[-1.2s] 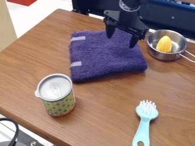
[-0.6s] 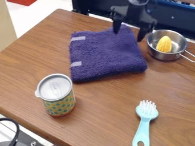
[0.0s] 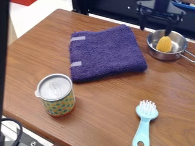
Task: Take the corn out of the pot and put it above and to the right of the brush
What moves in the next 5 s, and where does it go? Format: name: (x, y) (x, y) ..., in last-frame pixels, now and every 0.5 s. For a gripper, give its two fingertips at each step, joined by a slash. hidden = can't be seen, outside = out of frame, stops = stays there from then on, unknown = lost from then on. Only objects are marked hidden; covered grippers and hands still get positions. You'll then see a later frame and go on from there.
yellow toy corn: (164, 45) (164, 45) (164, 45) (164, 45) (164, 45) (163, 44) (163, 43) (163, 49) (165, 77) (168, 91) (172, 94)
black robot gripper: (142, 30)/(166, 35) (154, 38)/(178, 44) (155, 41)/(179, 47) (155, 45)/(176, 51) (154, 48)/(174, 53) (152, 48)/(173, 53) (151, 48)/(172, 54) (150, 53)/(171, 60) (152, 79)/(172, 91) (153, 89)/(175, 102) (155, 87)/(180, 101)

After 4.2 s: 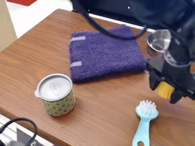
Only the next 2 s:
yellow toy corn: (166, 89) (170, 92) (173, 95) (175, 98) (175, 98)
black robot gripper: (153, 90)/(172, 103) (154, 88)/(177, 102) (155, 86)/(181, 101) (151, 80)/(180, 95) (127, 56)/(154, 66)

